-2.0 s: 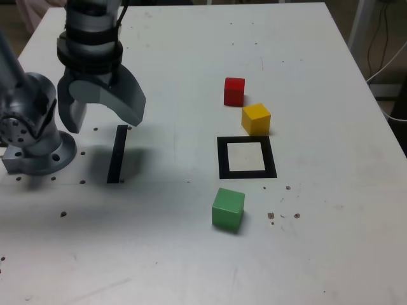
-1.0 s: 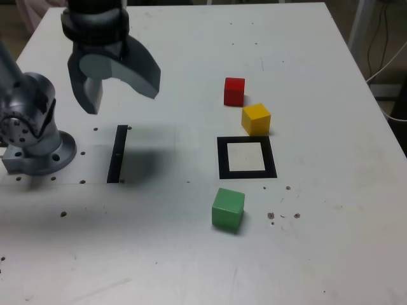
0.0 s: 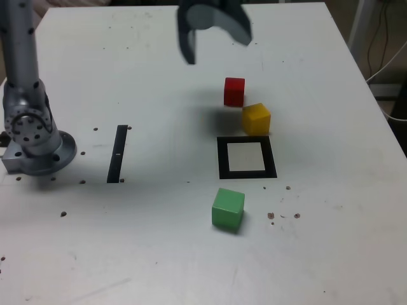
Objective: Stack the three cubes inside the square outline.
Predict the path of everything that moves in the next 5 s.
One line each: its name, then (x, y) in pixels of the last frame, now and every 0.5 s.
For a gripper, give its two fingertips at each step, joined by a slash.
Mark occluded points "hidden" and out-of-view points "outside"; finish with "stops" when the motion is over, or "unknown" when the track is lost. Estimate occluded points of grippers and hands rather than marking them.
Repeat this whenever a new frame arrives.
red cube: (234, 92) (234, 92) (234, 92) (234, 92) (234, 92) (234, 92) (229, 82) (221, 71) (213, 82) (220, 113) (229, 132)
gripper: (247, 60)/(195, 58) (274, 67)/(228, 62) (260, 81)/(215, 72) (256, 97)/(215, 87) (241, 101)/(220, 96) (239, 104)/(223, 101) (236, 100)/(222, 97) (234, 73)/(219, 71) (219, 90)/(203, 88) (227, 130)/(210, 127) (235, 145)/(219, 142)

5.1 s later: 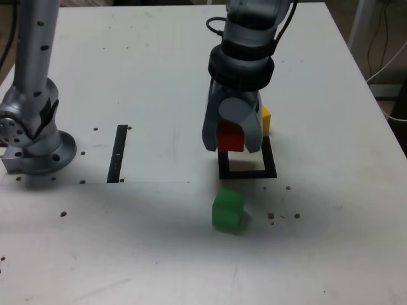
red cube: (231, 135) (235, 143) (238, 146) (240, 150) stops
gripper: (238, 148)/(221, 144) (241, 156)/(224, 153) (245, 159)/(227, 155) (262, 166)/(228, 158) (276, 168)/(223, 155) (274, 131)/(217, 123) (271, 106)/(216, 102) (274, 117)/(225, 113) (281, 124)/(235, 120) (274, 130)/(234, 127) (268, 130)/(239, 128)

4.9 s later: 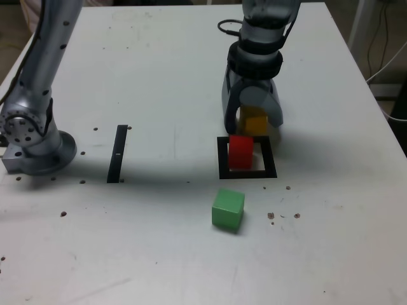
yellow cube: (254, 119) (254, 114) (254, 108) (234, 97) (234, 118) (240, 131) stops
gripper: (267, 130)/(236, 128) (262, 133)/(248, 132) (259, 118)/(245, 118) (241, 110)/(226, 107) (242, 131)/(226, 129) (247, 144)/(232, 141) (254, 146)/(233, 142) (259, 147)/(231, 142) (274, 150)/(228, 141) (280, 141)/(224, 131) (274, 127)/(213, 120)

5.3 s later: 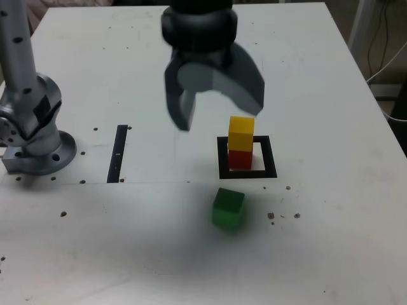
green cube: (228, 209) (228, 209) (228, 209) (228, 209) (227, 209) (226, 208) (227, 180) (234, 131) (235, 113) (235, 106) (240, 112)
gripper: (259, 127)/(192, 119) (259, 197)/(191, 181) (260, 215)/(200, 198) (246, 228)/(201, 213) (254, 230)/(216, 218) (237, 217)/(216, 210) (228, 215)/(213, 210) (241, 140)/(225, 136) (235, 107)/(220, 105) (238, 115)/(223, 112) (249, 124)/(231, 122)

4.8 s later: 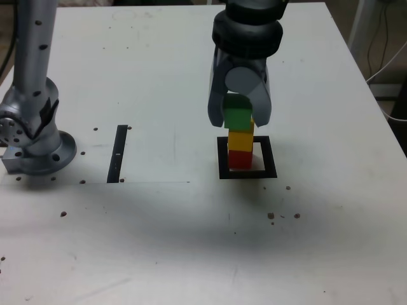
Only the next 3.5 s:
gripper: (244, 122)/(228, 120) (257, 124)/(232, 121) (280, 130)/(228, 123) (280, 127)/(222, 119) (281, 125)/(223, 118) (248, 90)/(184, 85) (169, 106)/(108, 96) (140, 134)/(83, 121)

